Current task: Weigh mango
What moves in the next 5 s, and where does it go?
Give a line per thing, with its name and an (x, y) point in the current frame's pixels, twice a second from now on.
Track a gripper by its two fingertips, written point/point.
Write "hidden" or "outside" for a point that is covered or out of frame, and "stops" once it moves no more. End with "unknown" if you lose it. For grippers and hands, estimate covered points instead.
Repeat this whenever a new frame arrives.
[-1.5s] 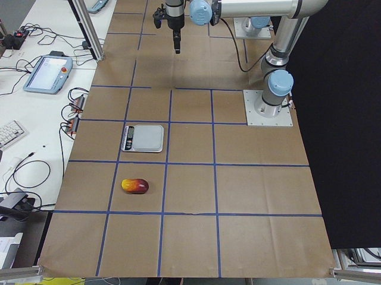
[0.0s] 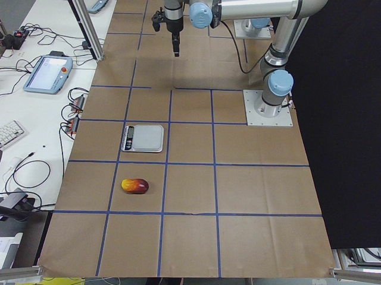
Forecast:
red and yellow mango: (135, 186) (135, 186) (135, 186) (135, 186) (135, 186) (135, 186) (135, 186) (136, 182) (136, 179) (138, 168) (143, 139)
black robot gripper: (177, 56)/(177, 51) (170, 82)/(170, 75) (157, 119)/(158, 111) (145, 155)/(146, 146) (138, 170)/(139, 159) (131, 183)/(133, 170) (126, 194)/(128, 180) (127, 192)/(129, 178) (129, 189)/(131, 176) (131, 179)/(134, 165) (136, 149)/(139, 136)

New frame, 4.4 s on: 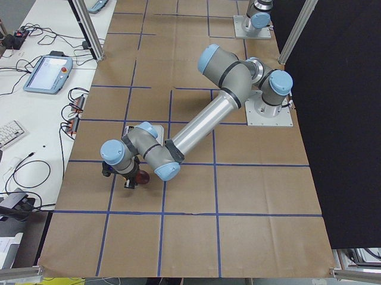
red and yellow mango: (137, 176) (142, 144) (143, 134) stops
black robot gripper: (130, 188)/(133, 174) (136, 154)/(139, 141) (137, 143)/(140, 131) (138, 140)/(141, 127) (138, 141)/(142, 128) (146, 118)/(148, 107) (155, 89)/(156, 81) (163, 65)/(163, 59) (165, 57)/(165, 51) (167, 53)/(167, 47) (169, 54)/(169, 48)

